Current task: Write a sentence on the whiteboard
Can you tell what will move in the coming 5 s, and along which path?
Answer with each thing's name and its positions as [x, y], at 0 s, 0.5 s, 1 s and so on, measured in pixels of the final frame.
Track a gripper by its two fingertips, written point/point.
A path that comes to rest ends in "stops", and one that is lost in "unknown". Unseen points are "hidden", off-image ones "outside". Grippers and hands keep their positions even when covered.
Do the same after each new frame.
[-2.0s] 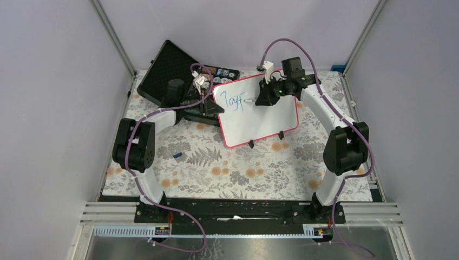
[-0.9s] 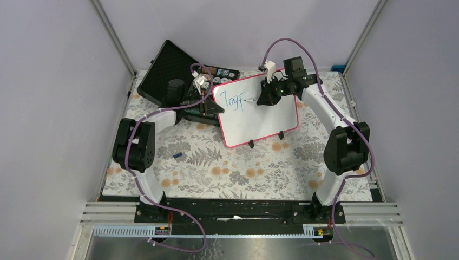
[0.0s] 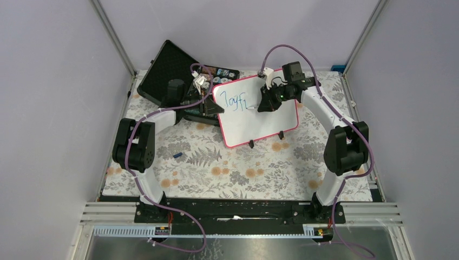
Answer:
white marker pen: [257, 108] [257, 101] [257, 100] [256, 99] [255, 98] [255, 99] [258, 100] [260, 101] [259, 103] stops
robot's right gripper: [259, 110]/[259, 109] [259, 102]/[260, 101] [257, 99]/[257, 98] [256, 99]/[256, 99] [256, 100]/[256, 99] [256, 101]/[257, 100] [260, 100]/[261, 99] [261, 104]/[261, 103] stops

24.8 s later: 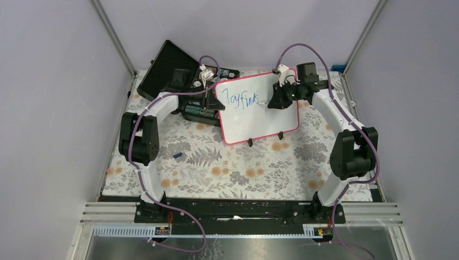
white marker pen: [268, 104] [268, 104] [268, 104] [268, 104] [268, 102] [269, 101] [272, 99] [279, 98] [278, 98] stops
robot's right gripper: [269, 106]/[270, 105] [269, 106]/[270, 105] [269, 106]/[270, 105] [270, 106]/[270, 105] [270, 105]/[270, 105] [269, 104]/[270, 103] [272, 102]/[272, 102] [280, 102]/[280, 101] [279, 101]/[280, 100] [275, 100]/[276, 99] [276, 99]/[276, 99]

